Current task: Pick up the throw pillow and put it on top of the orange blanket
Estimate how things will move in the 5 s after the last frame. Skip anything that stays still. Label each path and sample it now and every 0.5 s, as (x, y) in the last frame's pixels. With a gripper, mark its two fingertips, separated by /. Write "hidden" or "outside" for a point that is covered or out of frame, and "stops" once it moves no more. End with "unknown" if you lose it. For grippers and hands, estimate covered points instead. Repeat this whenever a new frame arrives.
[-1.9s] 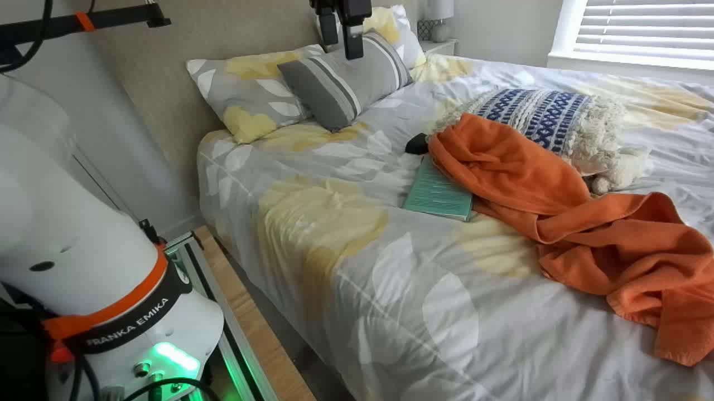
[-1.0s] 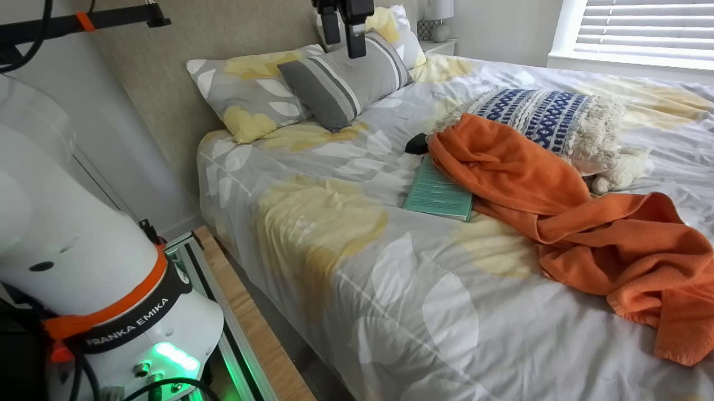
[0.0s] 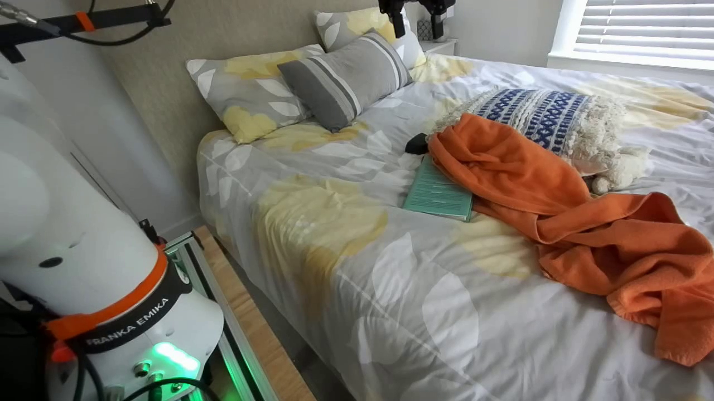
gripper: (439, 37)/(404, 37) (430, 44)/(397, 42) (430, 64)/(399, 59) (432, 65)/(402, 59) (437, 67)/(405, 65) (450, 83)/(419, 91) (454, 94)/(426, 103) (456, 111)/(429, 118) (459, 121)/(433, 128) (461, 130)/(445, 136) (457, 133)/(453, 134)

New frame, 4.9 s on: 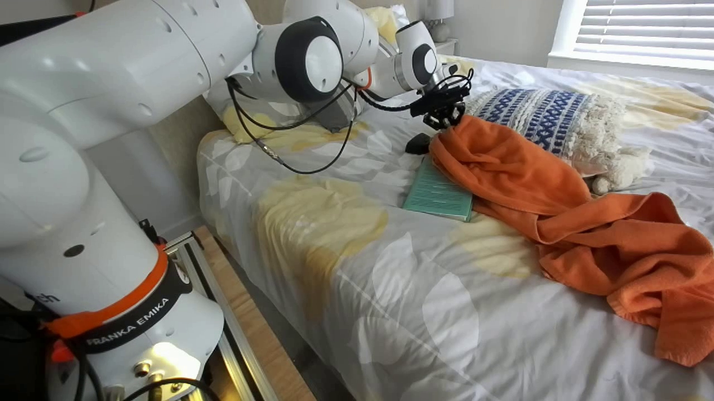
blue and white patterned throw pillow: (540, 133) (543, 130) (568, 113) (594, 94) (625, 84) (670, 97) (685, 116) (698, 135) hidden hidden hidden
gripper: (457, 134)/(451, 136) (462, 118)/(458, 119) (509, 50)/(504, 52) outside outside outside outside outside outside outside outside

